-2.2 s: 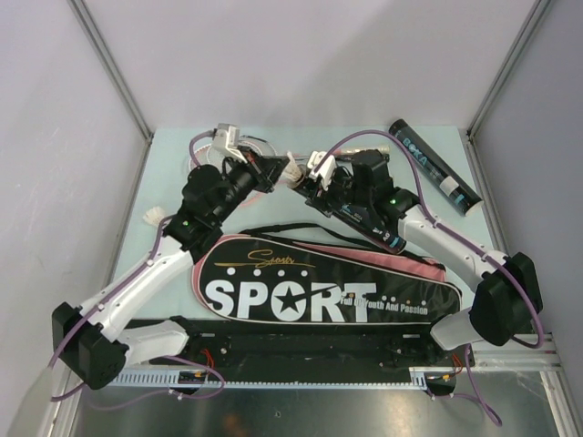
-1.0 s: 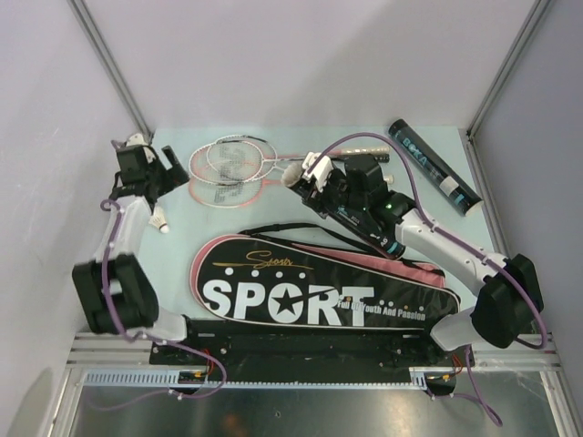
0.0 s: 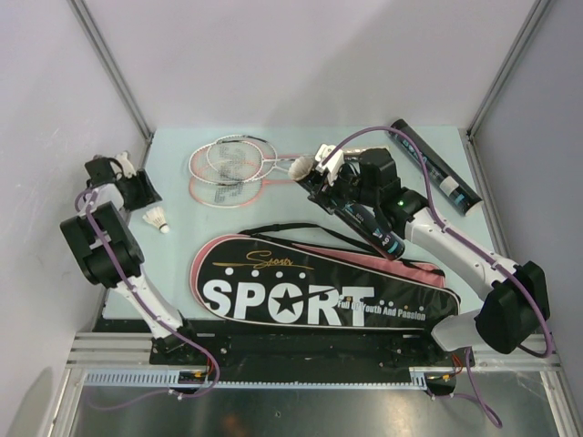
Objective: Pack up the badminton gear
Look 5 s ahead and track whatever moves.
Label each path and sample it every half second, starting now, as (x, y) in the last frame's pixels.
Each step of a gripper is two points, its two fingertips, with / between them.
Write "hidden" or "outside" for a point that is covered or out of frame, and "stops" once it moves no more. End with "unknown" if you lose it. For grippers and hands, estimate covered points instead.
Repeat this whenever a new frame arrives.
black open shuttlecock tube: (349, 210) (349, 210) (350, 212) (353, 216) (360, 218) (365, 218) (370, 218) (372, 221) (382, 223) (401, 226) (418, 228)
white feather shuttlecock: (301, 168) (301, 168) (299, 172) (298, 181) (303, 185) hidden hidden hidden hidden hidden hidden
white feather shuttlecock: (157, 218) (157, 218) (193, 203) (265, 179) (292, 179) (307, 178) (322, 178) hidden hidden hidden (383, 164)
robot's left gripper: (147, 204)/(160, 199) (157, 212)/(158, 211) (185, 187)/(185, 187) (262, 156)/(262, 156) (286, 161)/(286, 161) (318, 175)/(318, 175) (309, 167)/(316, 175) (325, 174)/(325, 174) (347, 194)/(349, 196) (306, 153)/(320, 161) (336, 225)/(347, 230)
robot's right gripper: (309, 196)/(319, 176) (309, 197)/(319, 177) (309, 198)/(319, 178) (310, 206)/(318, 185) (316, 209)/(324, 187) (320, 205)/(330, 185) (330, 203)/(342, 182) (331, 204)/(342, 183) (339, 213)/(349, 192) (350, 213)/(362, 193) (390, 190)/(412, 177)

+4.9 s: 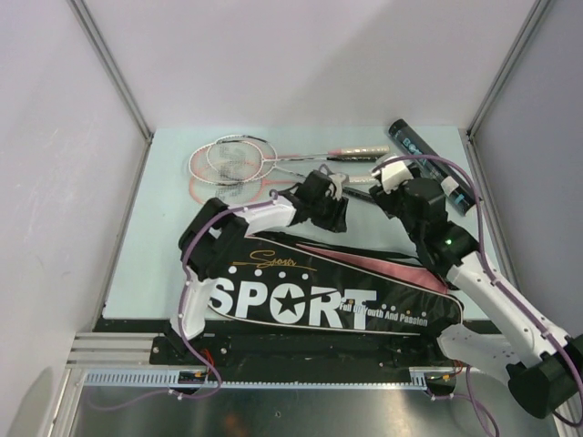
black open shuttlecock tube: (417, 228) (421, 228) (420, 226) (408, 220) (379, 215) (371, 217) (372, 218) (374, 220) (376, 222) (376, 225) (373, 230)
white feather shuttlecock: (383, 164) (388, 165) (388, 164) (371, 162) (332, 180) (323, 182) (323, 183) (325, 186) (327, 189) (328, 191) hidden
clear plastic tube lid: hidden hidden hidden hidden (300, 168) (320, 184) (322, 186) (323, 189) (324, 192) (325, 194) hidden
robot's left gripper: (334, 224)/(345, 228) (346, 211)/(352, 215) (345, 217)/(347, 218) (335, 206)/(335, 206) (298, 165)/(298, 165) (323, 187)/(323, 187) (323, 188)/(323, 188) (325, 192)/(325, 192) (327, 196)/(327, 196) (328, 209)/(328, 209) (322, 235)/(318, 238)
robot's right gripper: (387, 191)/(408, 178) (392, 190)/(415, 178) (393, 190)/(417, 178) (375, 187)/(394, 172) (339, 201)/(350, 181) (328, 207)/(338, 186) (327, 208)/(337, 187) (327, 210)/(336, 189) (326, 211)/(336, 189) (329, 222)/(337, 199) (320, 241)/(325, 216)

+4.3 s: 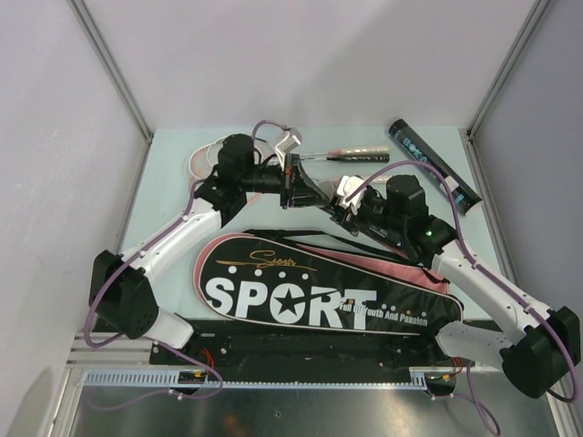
black open shuttlecock tube: (377, 223) (374, 229) (370, 234) (371, 237) (373, 232) (378, 236) (377, 234) stops
white feather shuttlecock: (328, 191) hidden hidden hidden hidden hidden (327, 210) stops
clear plastic tube lid: (325, 194) hidden hidden hidden hidden hidden (306, 192) (308, 188) (318, 192) (324, 197) (326, 200)
robot's left gripper: (330, 202)/(330, 202) (323, 231)/(322, 231) (329, 236)/(323, 240) (333, 237)/(330, 239) (345, 222)/(345, 224) (339, 223)/(336, 233) (313, 193)/(315, 207) (306, 181)/(311, 190) (315, 180)/(323, 195) (326, 185)/(334, 198) (331, 194)/(335, 203)
robot's right gripper: (330, 217)/(339, 194) (321, 238)/(325, 213) (326, 241)/(332, 217) (332, 241)/(338, 218) (327, 224)/(337, 201) (328, 230)/(337, 206) (324, 222)/(334, 198) stops

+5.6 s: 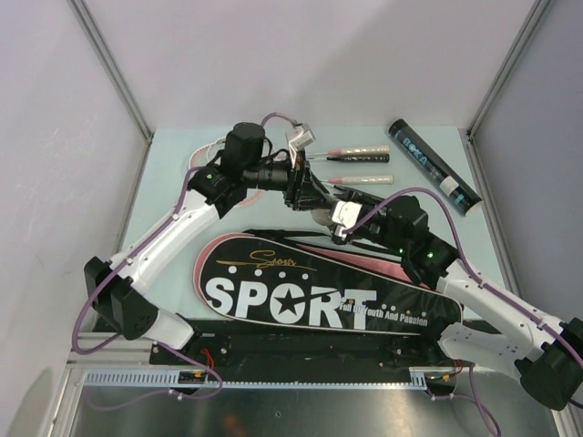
clear plastic tube lid: (326, 204) (326, 205) (324, 209) (317, 209) (319, 210) (317, 208) (313, 207) (291, 191) (312, 207) (321, 220) (321, 221)
robot's left gripper: (331, 198)/(335, 206) (333, 201)/(336, 208) (328, 205)/(335, 216) (312, 194)/(318, 204) (314, 199)/(321, 205) (314, 201)/(320, 205) (308, 200)/(308, 200) (273, 182)/(273, 182) (307, 203)/(307, 203) (318, 210)/(318, 210) (316, 210)/(316, 210)
robot's right gripper: (323, 220)/(331, 196) (327, 222)/(337, 199) (323, 224)/(333, 200) (325, 225)/(336, 202) (325, 225)/(336, 202) (325, 226)/(336, 203) (322, 222)/(333, 200) (328, 223)/(338, 202) (331, 231)/(339, 207) stops

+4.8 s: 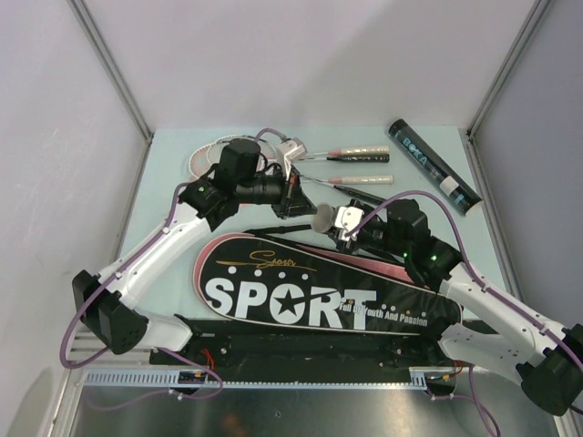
black open shuttlecock tube: (376, 238) (375, 238) (372, 238) (370, 237) (370, 237) (370, 237) (370, 238) (369, 242) stops
clear plastic tube lid: (321, 220) (321, 221) (316, 217) (315, 211) (315, 216) (315, 220) (316, 225) (308, 235) stops
robot's left gripper: (316, 209)/(316, 209) (318, 211)/(318, 211) (315, 208)/(315, 208) (313, 203)/(313, 203) (313, 207)/(313, 207) (314, 208)/(314, 208) (316, 213)/(316, 213) (309, 222)/(309, 222) (306, 223)/(306, 223) (301, 219)/(308, 227) (303, 229)/(311, 239)
robot's right gripper: (329, 234)/(336, 210) (329, 235)/(337, 212) (327, 233)/(335, 210) (325, 232)/(333, 209) (325, 232)/(333, 209) (325, 233)/(333, 210) (326, 237)/(334, 213) (322, 244)/(326, 221) (319, 245)/(325, 222) (317, 243)/(324, 220) (320, 249)/(325, 226)

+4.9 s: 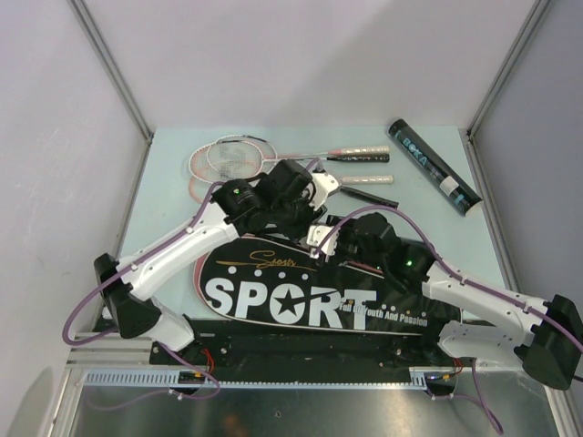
black open shuttlecock tube: (367, 244) (364, 248) (361, 247) (357, 242) (355, 242) (353, 242) (378, 237) (397, 233) (397, 234) (396, 235) (385, 237)
white feather shuttlecock: hidden hidden hidden (311, 234) (308, 236) (306, 234) (334, 207) (355, 186) (355, 188) (354, 189) (339, 204)
clear plastic tube lid: (305, 238) hidden hidden (308, 237) (296, 234) (277, 244) (276, 246) (276, 246) (276, 246) (277, 247) (282, 221)
robot's left gripper: (303, 225)/(311, 234) (301, 251)/(309, 262) (300, 257)/(308, 266) (307, 233)/(315, 244) (310, 205)/(318, 218) (307, 195)/(315, 205) (287, 200)/(301, 208) (293, 229)/(305, 234) (286, 238)/(298, 240) (287, 243)/(291, 244) (287, 241)/(287, 241)
robot's right gripper: (319, 246)/(324, 223) (318, 262)/(319, 239) (317, 265)/(318, 242) (315, 248)/(322, 224) (312, 238)/(321, 214) (306, 242)/(314, 217) (343, 204)/(361, 186) (357, 202)/(376, 186) (356, 204)/(375, 187) (355, 206)/(373, 189) (350, 210)/(368, 191)

